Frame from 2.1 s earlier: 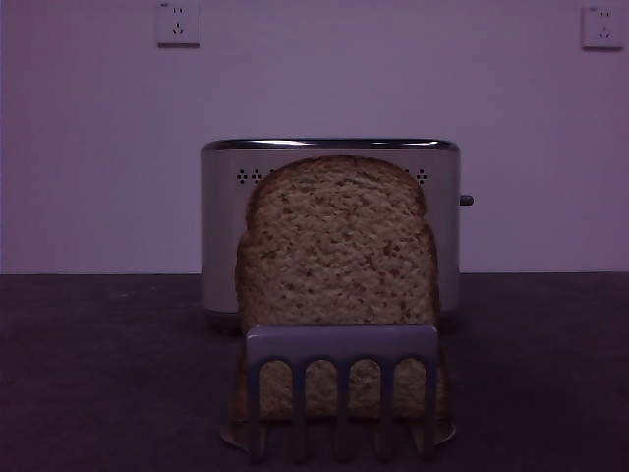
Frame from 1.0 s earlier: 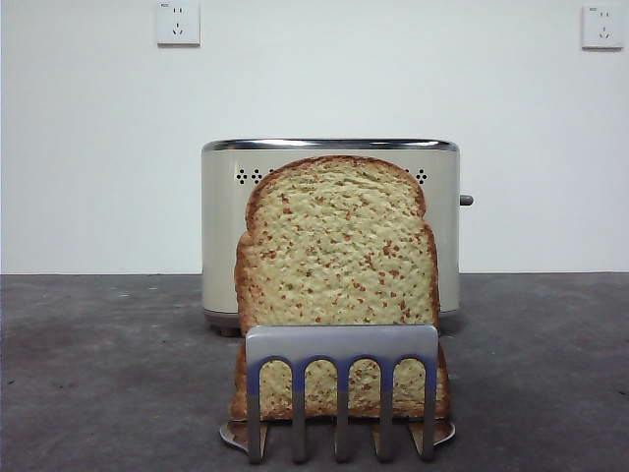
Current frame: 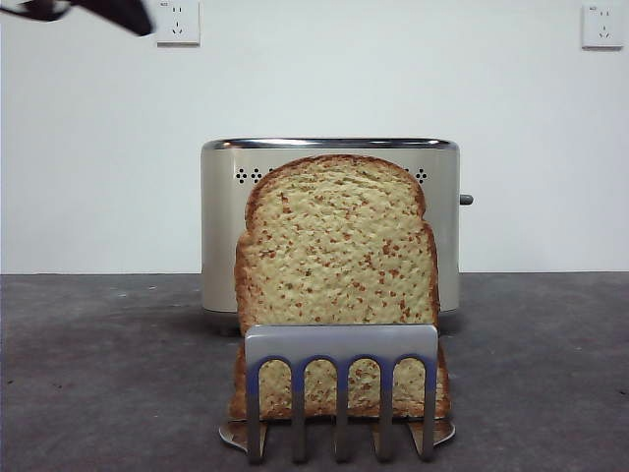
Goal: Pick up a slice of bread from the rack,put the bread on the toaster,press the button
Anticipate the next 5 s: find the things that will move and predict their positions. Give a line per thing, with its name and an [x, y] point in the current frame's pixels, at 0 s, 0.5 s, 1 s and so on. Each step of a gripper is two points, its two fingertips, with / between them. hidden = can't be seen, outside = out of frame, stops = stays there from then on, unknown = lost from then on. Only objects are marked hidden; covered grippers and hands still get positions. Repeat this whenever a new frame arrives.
slice of seeded bread: [338, 290] [338, 290] [338, 290] [337, 289] [339, 213] [341, 0] [328, 22] [325, 58] [325, 99] [327, 169] [327, 165]
left gripper: [103, 0]/[146, 30] [285, 74]/[266, 124] [337, 203]/[304, 215] [323, 219]/[317, 218] [314, 141]/[311, 145] outside outside [303, 16]/[301, 20] [309, 70]/[307, 73] [319, 136]/[316, 137] [340, 124]/[318, 128]

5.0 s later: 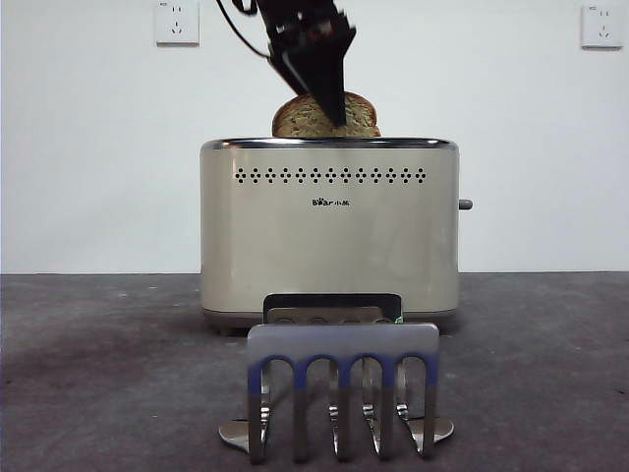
slice of seeded bread: [327, 165] [327, 165] [327, 165] [327, 165] [327, 169] [328, 187] [328, 203] stops
grey toaster lever: [466, 205] [466, 205] [466, 205] [466, 205] [466, 209] [466, 226] [466, 243] [466, 253] [466, 254] [465, 255] [465, 246]
right gripper: outside [574, 71]/[577, 77] [475, 83]/[478, 88] [457, 131]/[460, 136] [458, 186]/[461, 191] [458, 214]/[461, 218] [458, 231]/[461, 236] [458, 241]/[461, 246] [459, 242]/[462, 247] [456, 241]/[459, 247] [456, 232]/[459, 238]

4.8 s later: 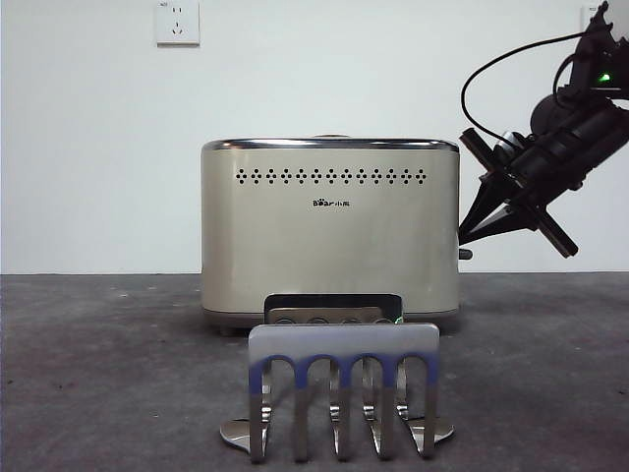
slice of seeded bread: [328, 208] [327, 195] [327, 163] stops
grey toaster lever: [465, 254] [465, 231] [466, 204] stops
right gripper: [454, 239]/[457, 245] [459, 219]/[463, 223] [476, 119]/[480, 123] outside outside outside outside outside outside outside outside

